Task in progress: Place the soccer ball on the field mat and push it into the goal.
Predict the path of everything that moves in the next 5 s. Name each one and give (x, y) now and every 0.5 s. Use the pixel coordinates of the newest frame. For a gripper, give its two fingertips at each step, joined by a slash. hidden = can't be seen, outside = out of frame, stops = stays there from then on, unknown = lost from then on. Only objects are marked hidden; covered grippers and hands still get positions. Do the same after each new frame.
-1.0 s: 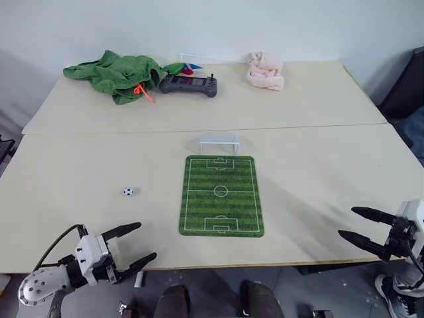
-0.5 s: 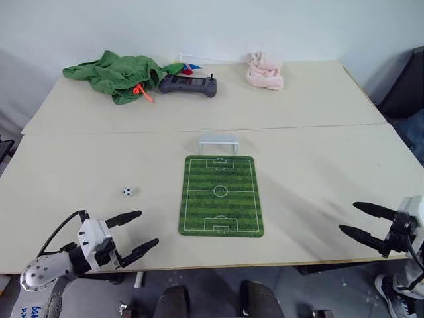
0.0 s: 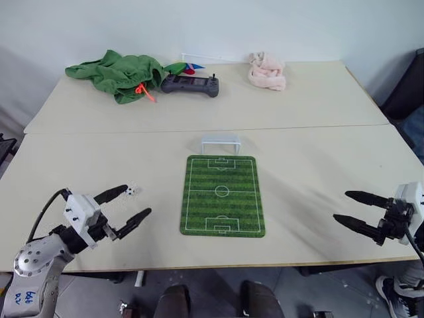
small black and white soccer ball: (128, 192) (128, 192) (128, 192) (150, 194) (190, 207) (221, 221) stops
left gripper: (127, 186)/(151, 209) (120, 177)/(145, 188) (125, 185)/(141, 193) (151, 189)/(160, 198) (192, 202)/(197, 213) (224, 215)/(228, 227) (225, 217)/(229, 229) (226, 211)/(232, 236) (227, 217)/(233, 241) (230, 235)/(231, 242) (231, 237)/(232, 243)
right gripper: (344, 193)/(333, 215) (333, 187)/(324, 212) (336, 190)/(325, 215) (339, 186)/(328, 212) (336, 197)/(323, 223) (334, 207)/(320, 231) (335, 208)/(320, 231) (338, 209)/(323, 231) (340, 208)/(325, 231) (341, 209)/(327, 232) (343, 203)/(329, 225)

